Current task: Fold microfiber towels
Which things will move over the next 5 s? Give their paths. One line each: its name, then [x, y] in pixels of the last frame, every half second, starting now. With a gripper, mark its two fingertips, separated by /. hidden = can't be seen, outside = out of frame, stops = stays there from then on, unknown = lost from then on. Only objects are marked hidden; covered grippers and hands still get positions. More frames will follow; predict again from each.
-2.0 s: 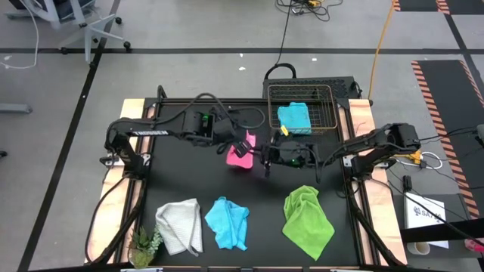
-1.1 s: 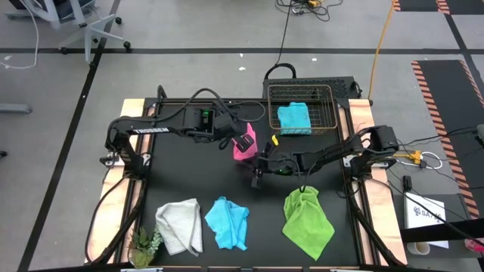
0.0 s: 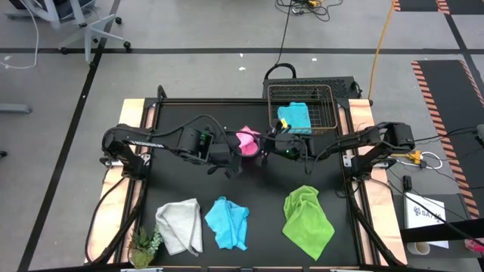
robot's left gripper: [233, 150]/[233, 150] [236, 145]/[236, 145] [237, 141]/[237, 141] [237, 139]/[237, 140] [239, 132]/[239, 132] stops
robot's right gripper: [250, 138]/[251, 136] [249, 149]/[250, 146] [251, 160]/[251, 158] [246, 157]/[247, 155] [248, 150]/[248, 148] [249, 148]/[250, 145] [245, 143]/[248, 137] [246, 144]/[249, 138] [249, 139]/[251, 134] [258, 145]/[260, 139] [247, 153]/[249, 148]

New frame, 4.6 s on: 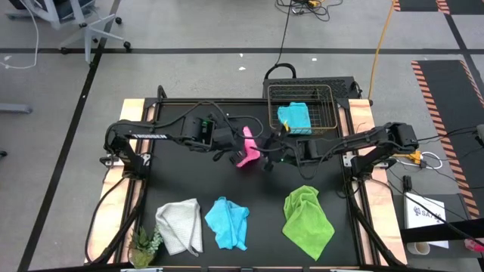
robot's right gripper: [258, 144]/[261, 139] [245, 154]/[247, 149] [239, 160]/[241, 154] [249, 148]/[251, 143] [257, 146]/[259, 140] [258, 144]/[260, 139] [261, 139]/[263, 133] [259, 142]/[261, 137] [247, 161]/[248, 158] [243, 155]/[243, 154] [255, 142]/[256, 141]

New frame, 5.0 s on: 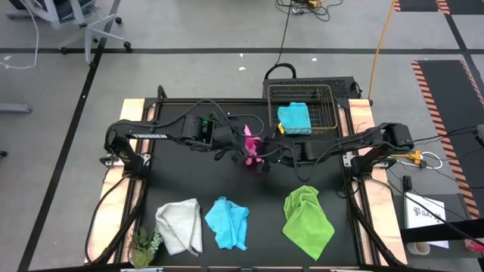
pink microfiber towel: [250, 147] [248, 148] [247, 150] [248, 149] [250, 147] [250, 147] [250, 149] [247, 156] [246, 156] [247, 150] [247, 156]
robot's left gripper: [238, 135]/[239, 135] [238, 135]/[239, 135] [238, 134]/[239, 135] [240, 132]/[241, 132] [250, 132]/[250, 132] [230, 142]/[230, 142] [237, 149]/[237, 149] [236, 155]/[236, 156] [241, 132]/[241, 132] [242, 128]/[242, 129] [234, 150]/[235, 150]
robot's right gripper: [255, 142]/[256, 141] [257, 150]/[258, 149] [255, 174]/[255, 173] [252, 170]/[253, 168] [253, 151]/[254, 150] [258, 153]/[259, 152] [259, 153]/[260, 152] [263, 137]/[264, 136] [259, 151]/[259, 151] [244, 165]/[244, 165] [253, 137]/[253, 137]

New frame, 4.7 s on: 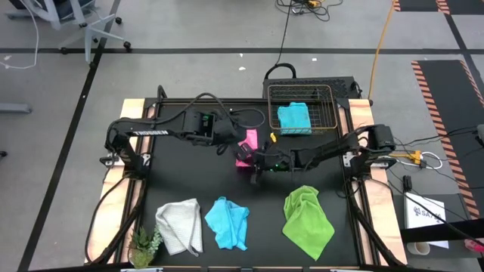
pink microfiber towel: [247, 149] [248, 161] [248, 170] [247, 162] [247, 160] [245, 156] [246, 154] stops
robot's left gripper: [242, 134]/[242, 134] [235, 157]/[235, 157] [241, 149]/[241, 149] [243, 140]/[243, 140] [243, 137]/[243, 137] [243, 133]/[243, 133] [243, 134]/[244, 135] stops
robot's right gripper: [242, 160]/[242, 160] [259, 127]/[259, 127] [258, 132]/[258, 132] [256, 153]/[256, 153] [248, 178]/[248, 171] [234, 177]/[235, 171] [241, 164]/[242, 158] [252, 160]/[254, 154] [257, 157]/[259, 152] [257, 150]/[260, 145] [257, 146]/[260, 141]

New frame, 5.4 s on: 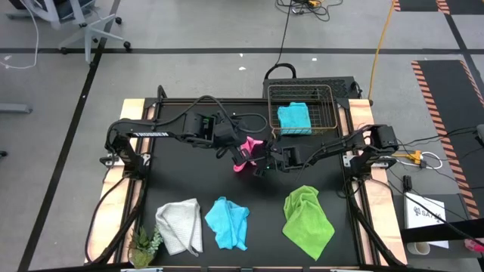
pink microfiber towel: [247, 153] [247, 154] [252, 131] [252, 117] [250, 136] [245, 158] [245, 172] [244, 170] [245, 166] [245, 162] [246, 160]
robot's left gripper: [243, 137]/[243, 138] [236, 138]/[237, 138] [223, 114]/[223, 114] [210, 101]/[211, 101] [207, 141]/[208, 141] [210, 182]/[210, 182] [211, 193]/[211, 193] [216, 161]/[216, 161] [226, 141]/[226, 141] [224, 134]/[225, 136] [222, 131]/[225, 135]
robot's right gripper: [253, 151]/[255, 145] [255, 148]/[255, 148] [274, 116]/[274, 116] [273, 109]/[273, 109] [269, 143]/[269, 143] [270, 189]/[270, 189] [270, 199]/[270, 199] [271, 182]/[271, 182] [274, 163]/[274, 163] [278, 159]/[279, 157] [284, 161]/[285, 157]

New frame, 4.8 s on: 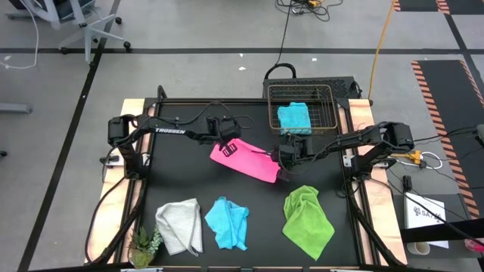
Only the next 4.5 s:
robot's left gripper: [223, 133]/[225, 136] [223, 136]/[226, 140] [218, 157]/[219, 159] [218, 162]/[218, 162] [220, 171]/[220, 171] [223, 169]/[223, 170] stops
robot's right gripper: [279, 162]/[281, 158] [290, 157]/[292, 153] [268, 172]/[269, 172] [273, 181]/[273, 181] [278, 182]/[278, 182] [280, 180]/[280, 180] [280, 180]/[280, 179] [281, 188]/[281, 182] [283, 190]/[282, 184] [279, 190]/[277, 184]

